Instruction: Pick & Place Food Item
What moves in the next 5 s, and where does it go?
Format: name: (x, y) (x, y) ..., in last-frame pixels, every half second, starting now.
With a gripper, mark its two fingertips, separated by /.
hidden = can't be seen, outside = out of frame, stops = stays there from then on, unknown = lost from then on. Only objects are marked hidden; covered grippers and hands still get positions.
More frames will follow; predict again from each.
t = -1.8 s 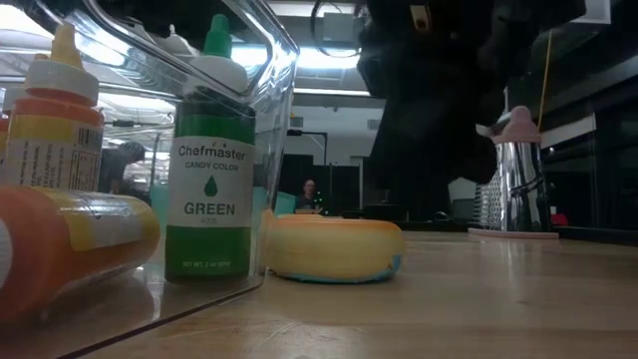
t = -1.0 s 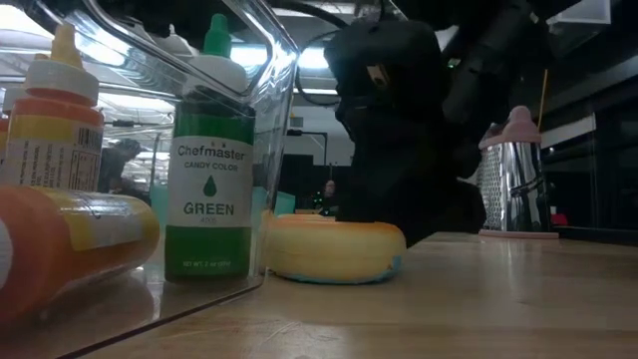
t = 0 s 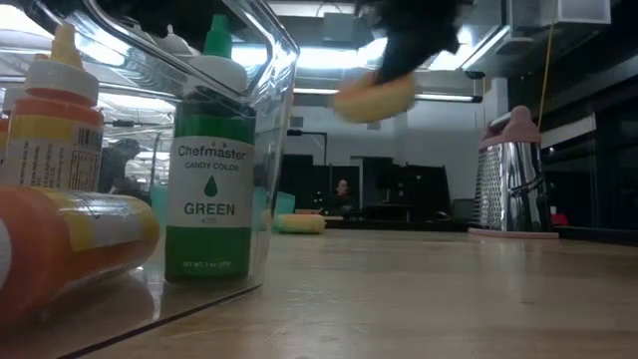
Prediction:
orange and blue toy donut: (374, 97) (554, 76) hidden hidden hidden hidden hidden hidden hidden hidden hidden
robot's left gripper: (247, 21)/(233, 7) (248, 19)/(233, 6) (247, 16)/(232, 3) (248, 14)/(232, 1) (248, 14)/(232, 1) (247, 15)/(232, 1) (247, 17)/(232, 3) (247, 16)/(232, 2) outside outside outside
robot's right gripper: (371, 97)/(372, 98) (541, 74)/(541, 74) outside outside outside outside outside (580, 87)/(601, 115) (417, 83)/(439, 96) (388, 85)/(408, 96) (380, 77)/(399, 91)

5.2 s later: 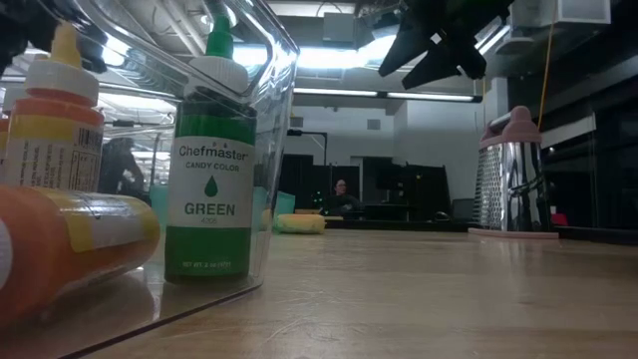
robot's left gripper: outside (49, 75)/outside (45, 107)/outside (45, 106)/outside (46, 103)/outside outside outside outside outside outside outside
robot's right gripper: (380, 76)/(399, 90) (376, 71)/(395, 86) (362, 108)/(381, 122) (315, 177)/(336, 187) (311, 186)/(333, 190) (311, 186)/(333, 191) (310, 186)/(332, 191) (307, 185)/(328, 190) (309, 188)/(331, 193) (300, 211)/(322, 219) (309, 224)/(316, 226)

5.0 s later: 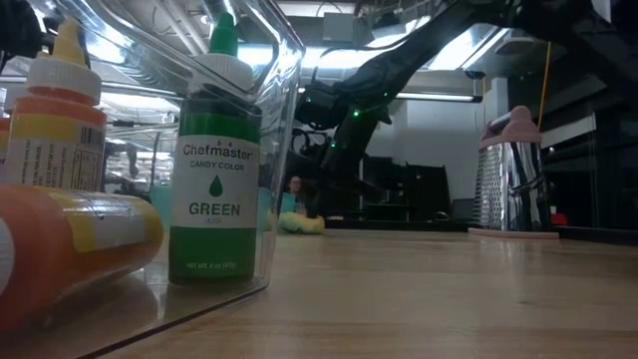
yellow and green toy donut: (300, 222) (338, 180) (376, 138) (450, 84) (526, 42) hidden hidden hidden hidden hidden hidden
robot's right gripper: (309, 224)/(316, 226) (324, 221)/(325, 221) (359, 168)/(359, 168) (449, 75)/(450, 76) (636, 38)/(636, 38) outside outside outside outside outside outside

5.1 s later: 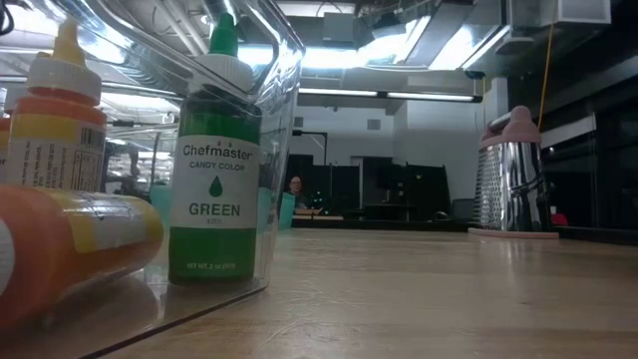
robot's left gripper: outside outside outside outside outside outside (30, 45)/outside (26, 93)/outside (19, 75)/outside (4, 66)/outside (15, 100)/outside

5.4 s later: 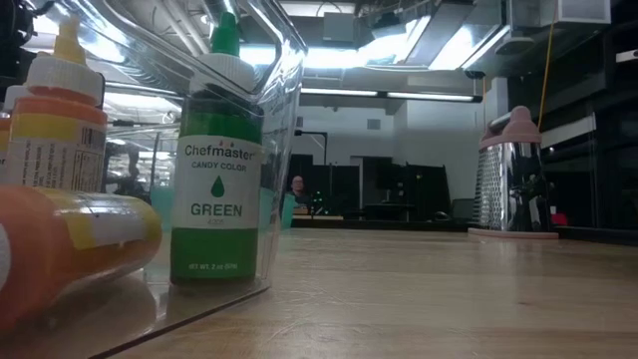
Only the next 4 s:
robot's left gripper: (15, 95)/outside (18, 93)/outside (19, 78)/outside stops

